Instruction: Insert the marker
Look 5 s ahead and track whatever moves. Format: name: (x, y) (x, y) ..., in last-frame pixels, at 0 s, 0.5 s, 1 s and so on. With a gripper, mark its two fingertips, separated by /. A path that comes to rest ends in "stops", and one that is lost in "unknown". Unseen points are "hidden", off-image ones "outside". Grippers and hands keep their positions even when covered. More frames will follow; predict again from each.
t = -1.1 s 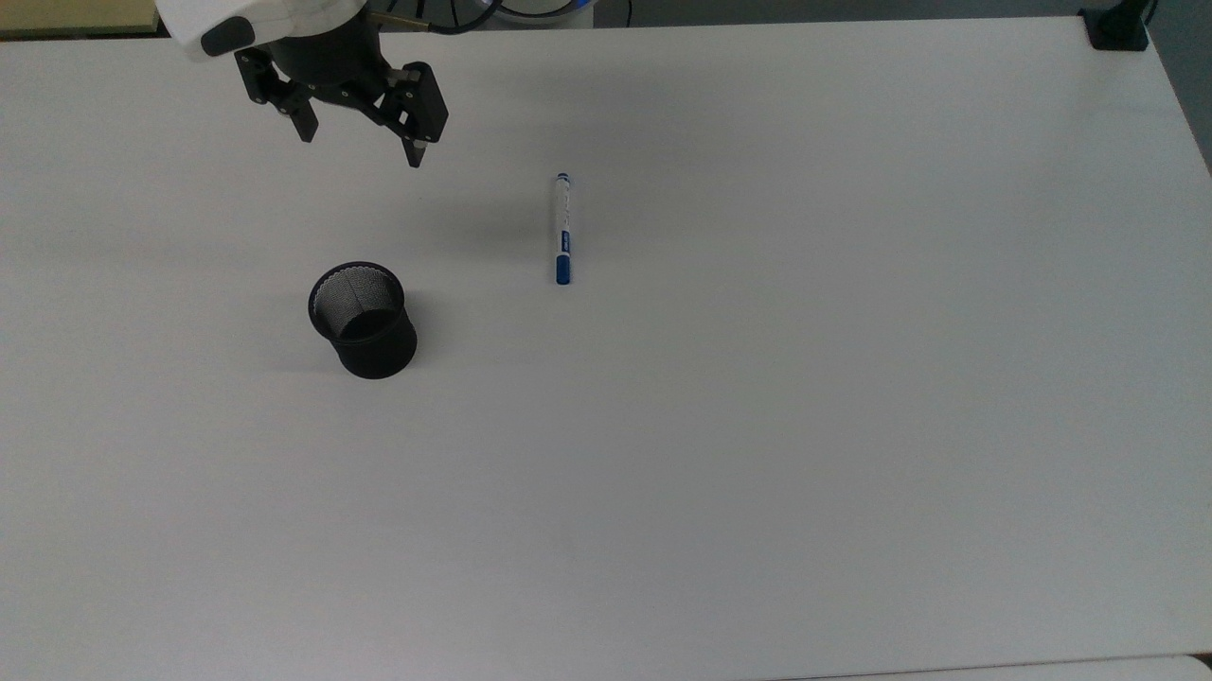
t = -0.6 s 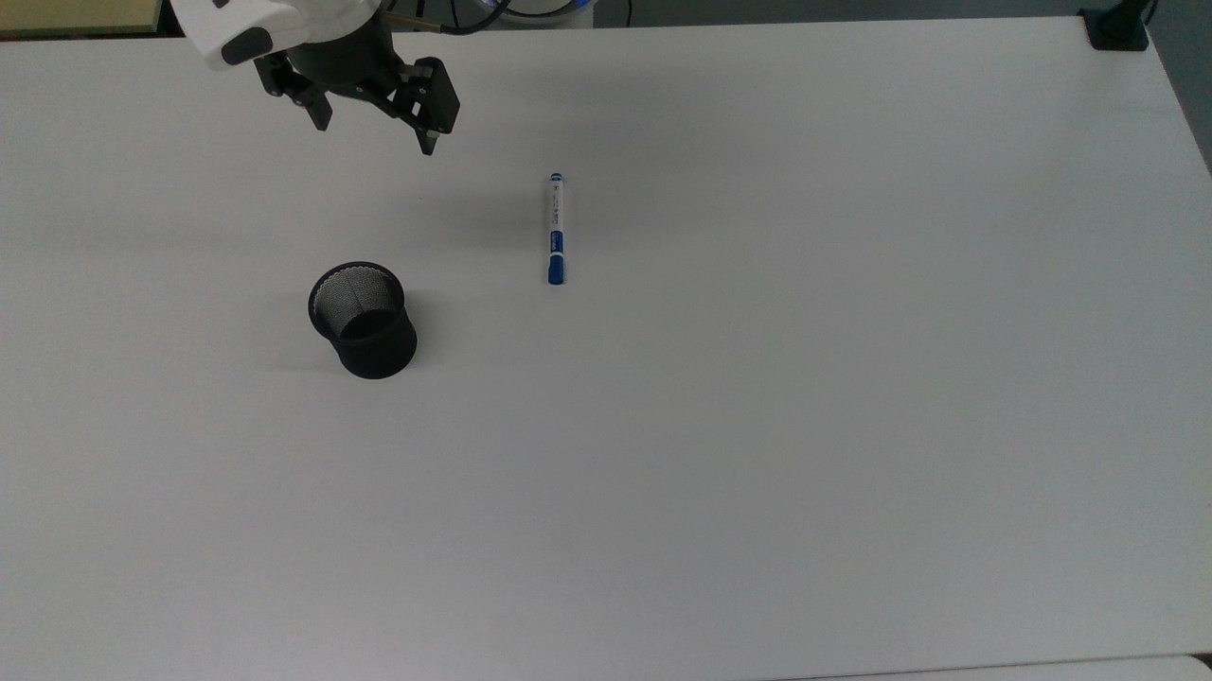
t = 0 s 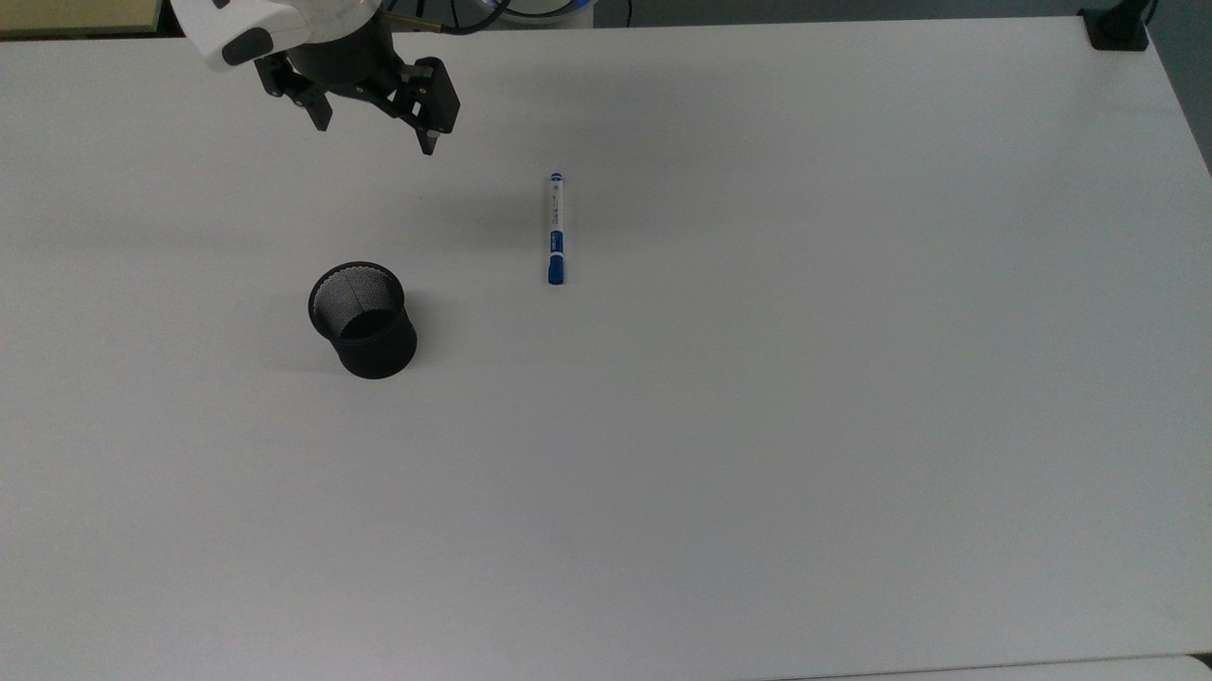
white marker with blue cap: (557, 229) (557, 229) (557, 229) (557, 229) (557, 229) (564, 231) (525, 224) (431, 208) (350, 232) (282, 274) (303, 308)
gripper: (330, 124)/(425, 145) (345, 135)/(440, 148) (428, 192)/(515, 197) (509, 248)/(581, 251) (539, 271)/(591, 274) (556, 275)/(571, 275) (534, 274)/(550, 275) (392, 249)/(410, 252) (303, 269)/(323, 273) (242, 310)/(262, 315) (268, 341)/(287, 346)

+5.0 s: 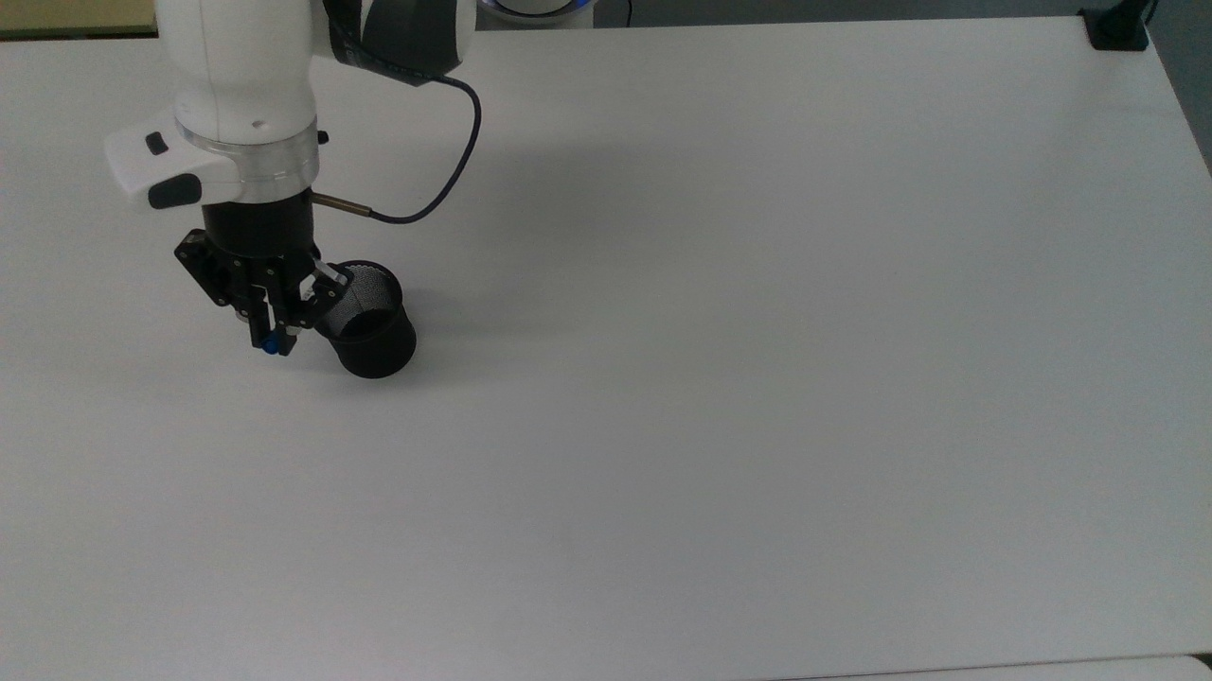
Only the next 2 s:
white marker with blue cap: (303, 308) (346, 312) (355, 315) stops
gripper: (268, 341)/(287, 346) (321, 350)/(349, 357) (291, 312)/(383, 336) (359, 225)/(451, 245) (384, 150)/(479, 168)

